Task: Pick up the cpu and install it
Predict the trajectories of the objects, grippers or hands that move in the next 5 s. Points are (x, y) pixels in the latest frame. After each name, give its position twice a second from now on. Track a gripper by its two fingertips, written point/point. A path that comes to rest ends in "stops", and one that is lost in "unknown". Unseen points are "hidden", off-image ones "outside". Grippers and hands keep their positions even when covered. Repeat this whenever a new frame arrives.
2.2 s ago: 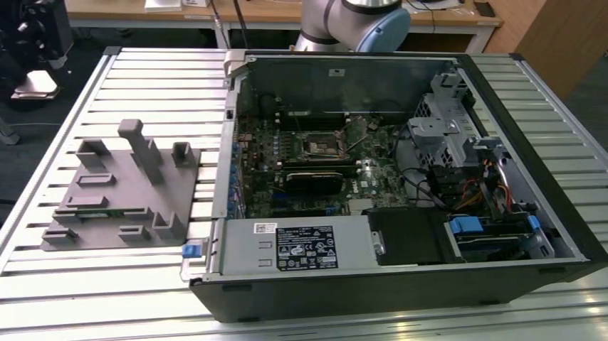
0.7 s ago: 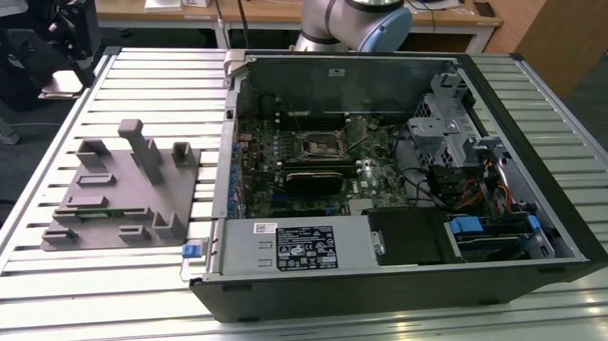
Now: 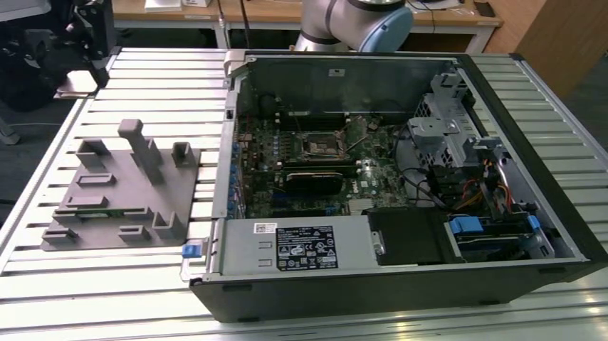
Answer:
square silver CPU: (79, 84) (93, 84) (106, 83) (116, 83) (126, 83) (139, 83) (154, 83) (167, 81) (181, 80) (195, 78) (207, 77)
gripper: (109, 94)/(73, 94) (122, 94)/(86, 94) (134, 94)/(98, 94) (144, 94)/(108, 94) (154, 94)/(119, 94) (164, 93)/(129, 93) (179, 92)/(144, 92) (192, 91)/(158, 91) (204, 89)/(170, 88) (218, 87)/(185, 87) (230, 86)/(197, 86)

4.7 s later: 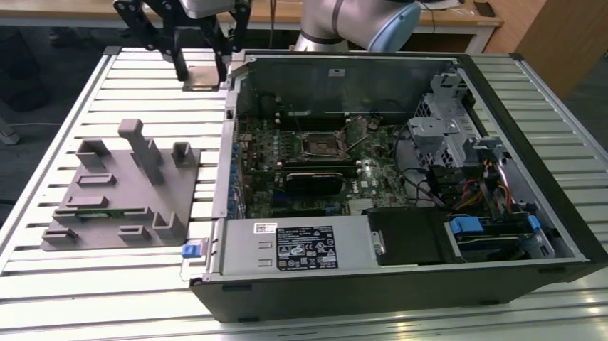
square silver CPU: (201, 78) (211, 77) (222, 77) (235, 77) (247, 77) (259, 77) (272, 77) (287, 76) (303, 76) (313, 76) (321, 75)
gripper: (223, 87)/(190, 87) (233, 85)/(200, 85) (243, 84)/(210, 84) (255, 84)/(223, 84) (266, 84)/(234, 84) (277, 84)/(245, 84) (289, 84)/(258, 84) (304, 83)/(273, 83) (318, 82)/(288, 82) (333, 82)/(302, 82) (345, 81)/(314, 81)

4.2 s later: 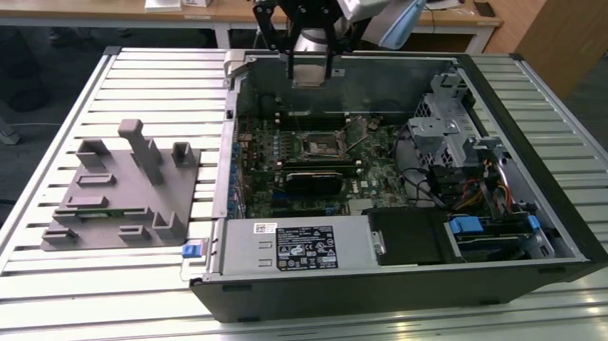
square silver CPU: (309, 76) (317, 76) (324, 75) (332, 75) (338, 75) stops
gripper: (324, 82)/(294, 82) (338, 82)/(308, 81) (348, 81)/(318, 81) (350, 81)/(320, 81) (351, 81)/(321, 81) (351, 82)/(321, 81) (351, 84)/(321, 81) (352, 85)/(322, 80) stops

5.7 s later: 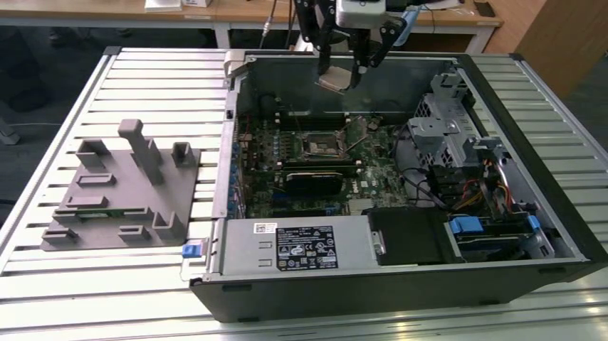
gripper: (351, 91)/(325, 80) (350, 92)/(325, 80) (350, 94)/(326, 80) (349, 95)/(327, 80) (348, 96)/(328, 80) (347, 97)/(330, 81) (346, 98)/(331, 81) (345, 99)/(332, 81) (344, 101)/(333, 82) stops

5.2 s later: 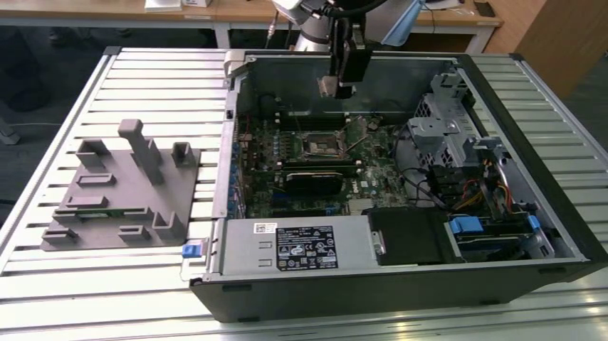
square silver CPU: (335, 86) (336, 89) (337, 93) (338, 96) (338, 99) (337, 102) (336, 103) (335, 107) (334, 110) (334, 113) (333, 115)
gripper: (340, 104)/(336, 84) (340, 107)/(336, 87) (341, 110)/(337, 90) (343, 112)/(339, 93) (342, 116)/(338, 97) (342, 117)/(337, 98) (341, 118)/(336, 100) (340, 122)/(335, 104) (339, 125)/(335, 107) stops

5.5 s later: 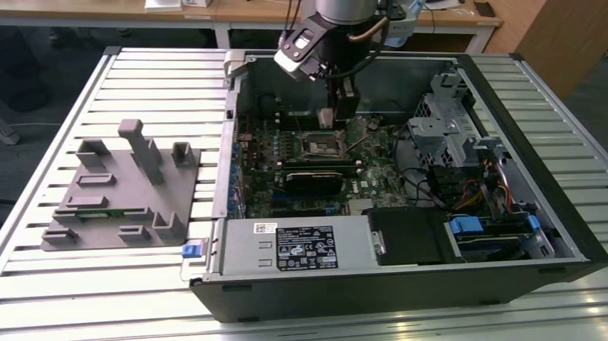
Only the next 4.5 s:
square silver CPU: (333, 117) (331, 118) (330, 121) (330, 124) (329, 127) (328, 130) (328, 133) stops
gripper: (337, 132)/(333, 114) (336, 132)/(332, 114) (335, 134)/(331, 116) (334, 137)/(330, 120) (333, 140)/(330, 123) (333, 143)/(329, 126) (332, 146)/(328, 129) stops

